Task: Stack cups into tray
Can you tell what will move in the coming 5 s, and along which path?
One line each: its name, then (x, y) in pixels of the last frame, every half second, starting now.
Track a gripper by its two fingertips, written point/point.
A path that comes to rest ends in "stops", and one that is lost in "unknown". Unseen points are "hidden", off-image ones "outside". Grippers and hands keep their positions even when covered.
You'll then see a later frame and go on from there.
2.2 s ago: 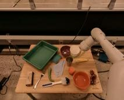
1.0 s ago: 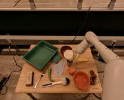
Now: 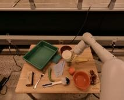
white paper cup: (67, 56) (68, 56) (69, 56) (70, 56) (70, 56) (70, 56) (70, 56) (69, 56) (70, 56) (67, 55) (63, 53)
steel cup: (69, 61) (69, 61) (69, 61) (69, 61) (69, 61) (69, 61) (69, 61) (69, 61) (69, 61) (66, 60) (63, 58)
robot's right gripper: (70, 63)/(67, 57) (73, 65)/(67, 55) (74, 64)/(68, 55) (74, 64)/(68, 55) (74, 64)/(68, 54) (74, 65)/(69, 55) (72, 66)/(67, 56) (69, 66)/(65, 58) (68, 63)/(67, 61) (67, 61)/(67, 60) (61, 59)/(61, 59)

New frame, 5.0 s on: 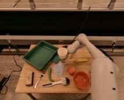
white paper cup: (63, 53) (57, 53) (49, 53) (46, 52) (46, 51) (47, 51) (47, 51) (42, 51) (38, 51) (38, 52) (36, 54)
steel cup: (63, 58) (58, 58) (51, 58) (48, 57) (48, 57) (49, 57) (48, 56) (45, 56) (41, 56) (40, 57) (39, 59)
robot's right gripper: (61, 59)/(61, 59) (57, 59)/(57, 58) (50, 59)/(49, 58) (48, 58)/(47, 57) (47, 57)/(47, 56) (50, 57)/(50, 57) (47, 56)/(46, 55) (42, 55)/(42, 54) (39, 56)/(39, 56) (39, 58)/(38, 57) (39, 63)/(35, 56)

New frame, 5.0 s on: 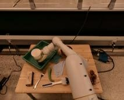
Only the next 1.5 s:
robot's right gripper: (39, 63)/(35, 56) (38, 65)/(33, 55) (39, 64)/(34, 54) (42, 63)/(36, 53)

